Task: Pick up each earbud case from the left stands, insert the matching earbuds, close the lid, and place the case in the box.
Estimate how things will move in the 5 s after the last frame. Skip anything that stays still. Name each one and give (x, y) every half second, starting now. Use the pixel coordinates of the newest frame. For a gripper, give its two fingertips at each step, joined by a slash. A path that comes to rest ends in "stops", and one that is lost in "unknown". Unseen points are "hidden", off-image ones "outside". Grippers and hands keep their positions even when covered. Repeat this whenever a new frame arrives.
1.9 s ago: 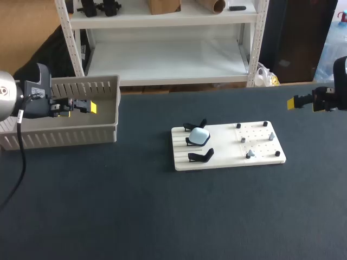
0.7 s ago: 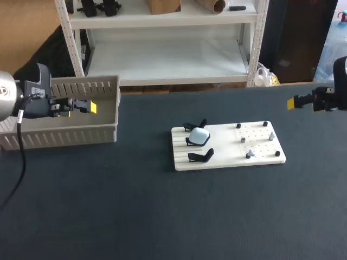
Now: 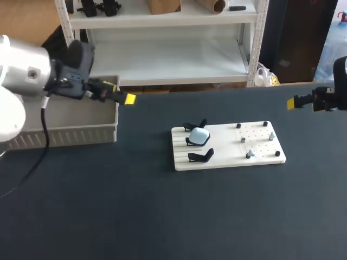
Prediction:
robot's left gripper: (112, 85)/(131, 95) (143, 89)/(150, 110) (163, 102)/(165, 125) (171, 110)/(172, 133) (177, 119)/(179, 139) (185, 124)/(186, 138) (190, 126)/(191, 138) (193, 126)/(194, 138) (194, 128)/(194, 138) stops

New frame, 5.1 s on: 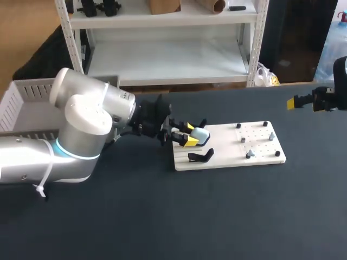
light blue earbud case: (199, 136) (199, 136) (199, 135) (198, 126) (203, 101) (206, 100) (209, 100) (212, 102) (214, 104) (216, 106) (216, 106)
robot's left gripper: (196, 129)/(197, 137) (196, 129)/(197, 137) (196, 130)/(196, 135) (196, 120)/(196, 126) (201, 94)/(201, 101) (199, 92)/(199, 98) (207, 94)/(208, 101) (214, 99)/(215, 106) stops
robot's right gripper: (291, 102)/(315, 103) (291, 102)/(315, 103) (291, 102)/(315, 103) (291, 102)/(315, 103) (291, 102)/(315, 103) (291, 102)/(315, 103) (290, 102)/(313, 103) (273, 109)/(295, 103) (258, 118)/(279, 109) (235, 114)/(258, 105) (225, 107)/(248, 100)

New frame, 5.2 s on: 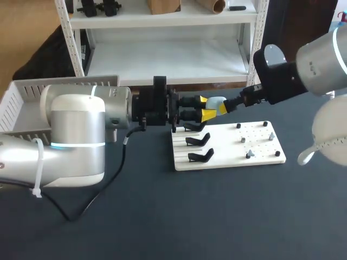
light blue earbud case: (216, 106) (216, 106) (216, 106) (215, 106) (211, 106) (204, 107) stops
robot's left gripper: (214, 100)/(215, 107) (214, 100)/(215, 107) (214, 100)/(215, 107) (214, 100)/(215, 107) (209, 103)/(210, 109) (201, 104)/(202, 111) stops
robot's right gripper: (223, 107)/(246, 100) (221, 107)/(244, 100) (222, 106)/(245, 100) (222, 97)/(245, 92) (248, 96)/(273, 88) (266, 114)/(294, 103) (273, 129)/(295, 118) (271, 131)/(285, 125) (270, 133)/(282, 127) (272, 133)/(281, 129) (273, 134)/(280, 131)

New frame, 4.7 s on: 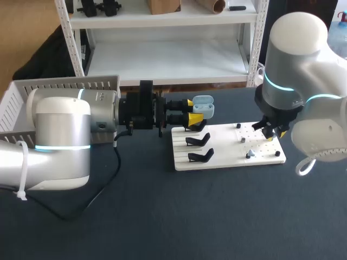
light blue earbud: (273, 135) (274, 135) (274, 132) (274, 127) (262, 123) (247, 117) (238, 111) (232, 106) (225, 100) (217, 97) (211, 98)
robot's right gripper: (272, 133)/(280, 130) (274, 134)/(279, 132) (273, 131)/(278, 129) (274, 125)/(279, 123) (264, 123)/(269, 119) (241, 116)/(248, 113) (232, 108)/(239, 106) (226, 102)/(233, 101) (225, 100)/(232, 101) (216, 96)/(223, 98) (213, 94)/(220, 95)

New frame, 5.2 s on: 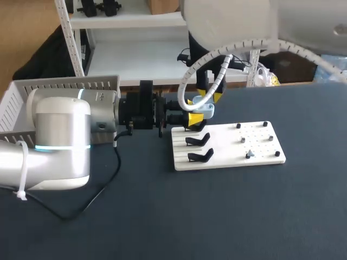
light blue earbud: (209, 99) (207, 98) (207, 101) (208, 102) (208, 102) (208, 104) stops
robot's right gripper: (210, 95)/(217, 97) (207, 95)/(213, 97) (206, 98)/(213, 99) (207, 99)/(214, 100) (208, 100)/(214, 101) (207, 101)/(214, 103) (200, 94)/(215, 97) (231, 96)/(245, 99) (254, 119)/(271, 123) (252, 138)/(266, 145) (251, 147)/(265, 152)

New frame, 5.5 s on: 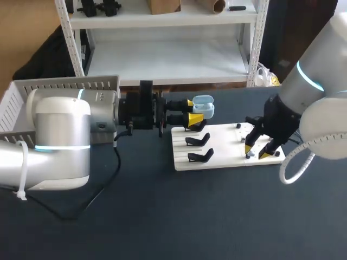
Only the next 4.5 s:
light blue earbud: (250, 153) (250, 153) (250, 153) (251, 154) (251, 154) (250, 144) (250, 130) (250, 115) (241, 113) (230, 105)
robot's right gripper: (249, 148)/(261, 153) (250, 149)/(259, 153) (249, 149)/(257, 153) (250, 150)/(258, 153) (250, 151)/(256, 153) (251, 146)/(256, 148) (259, 134)/(265, 136) (249, 113)/(256, 113) (236, 111)/(242, 111) (229, 103)/(235, 103)

